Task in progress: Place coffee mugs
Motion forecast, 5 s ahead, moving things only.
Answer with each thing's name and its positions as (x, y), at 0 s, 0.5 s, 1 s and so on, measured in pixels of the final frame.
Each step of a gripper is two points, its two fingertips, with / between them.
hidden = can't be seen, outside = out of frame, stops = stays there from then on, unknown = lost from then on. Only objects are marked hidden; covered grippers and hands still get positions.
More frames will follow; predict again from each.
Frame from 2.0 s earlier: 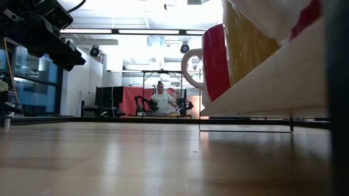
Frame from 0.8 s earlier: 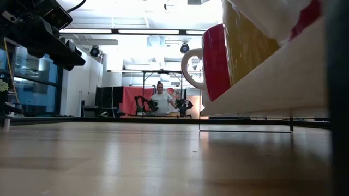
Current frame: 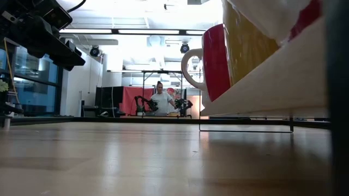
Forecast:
right gripper: outside outside outside outside outside outside outside outside outside (202, 28)/(234, 23) (209, 46)/(238, 38)

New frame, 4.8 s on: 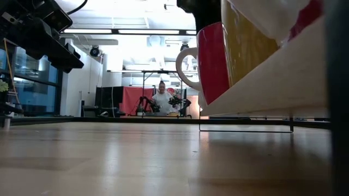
right gripper: (206, 44)/(237, 35) (214, 50)/(240, 41) (213, 46)/(240, 38) (196, 34)/(234, 28) (179, 23)/(228, 18) outside (200, 15)/(229, 9) (206, 31)/(229, 24) (210, 34)/(226, 27) outside outside

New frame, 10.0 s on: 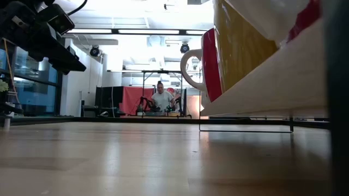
left gripper: (86, 69)/(67, 74) (85, 69)/(66, 74) (85, 70)/(66, 75) (85, 69)/(66, 75) (84, 62)/(67, 70) (82, 37)/(75, 56) (79, 53)/(73, 65) (86, 69)/(78, 51) (88, 58)/(77, 48) (89, 41)/(73, 53) (89, 44)/(74, 54)

